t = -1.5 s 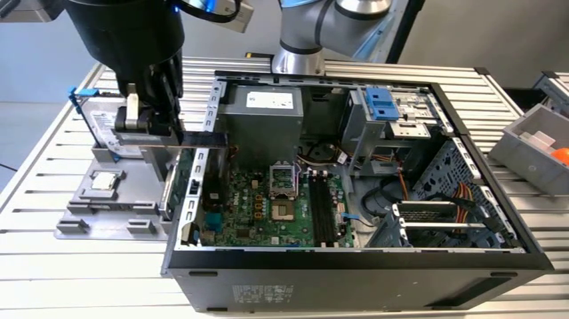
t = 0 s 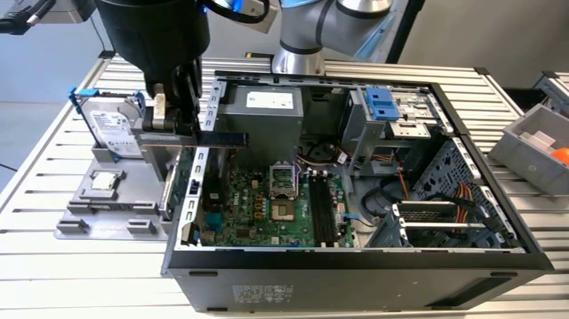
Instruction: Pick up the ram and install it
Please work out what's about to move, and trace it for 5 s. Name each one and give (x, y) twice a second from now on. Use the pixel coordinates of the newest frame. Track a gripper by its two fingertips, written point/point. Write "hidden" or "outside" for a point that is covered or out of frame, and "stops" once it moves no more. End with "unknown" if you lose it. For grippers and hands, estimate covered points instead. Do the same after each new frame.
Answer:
RAM stick: (191, 139) (198, 139) (205, 139) (214, 139) (223, 139) (233, 139) (242, 139) (251, 139) (260, 138) (269, 138) (281, 138)
gripper: (194, 139)/(194, 139) (200, 139)/(200, 139) (207, 139)/(207, 139) (215, 139)/(215, 139) (224, 139)/(224, 139) (234, 139)/(234, 139) (243, 139)/(243, 139) (253, 140)/(253, 140) (262, 140)/(262, 140) (273, 140)/(273, 140) (284, 140)/(284, 140)

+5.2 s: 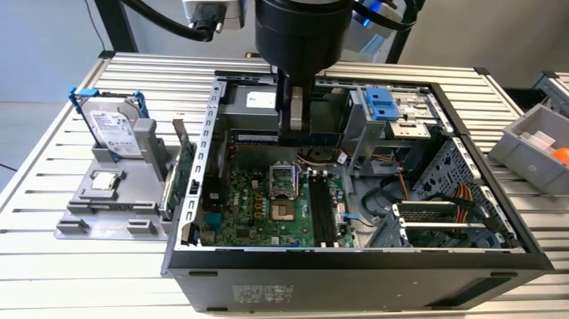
RAM stick: (285, 138) (296, 138) (305, 139) (311, 139) (321, 139) (331, 139) (338, 139) (344, 138) (347, 134) (350, 132) (352, 129)
gripper: (288, 140)/(288, 140) (298, 140)/(298, 140) (306, 141)/(306, 141) (311, 141)/(311, 141) (320, 141)/(320, 141) (331, 141)/(331, 141) (340, 141)/(340, 141) (343, 139)/(343, 139) (345, 136)/(345, 136) (348, 133)/(348, 133) (350, 130)/(350, 130)

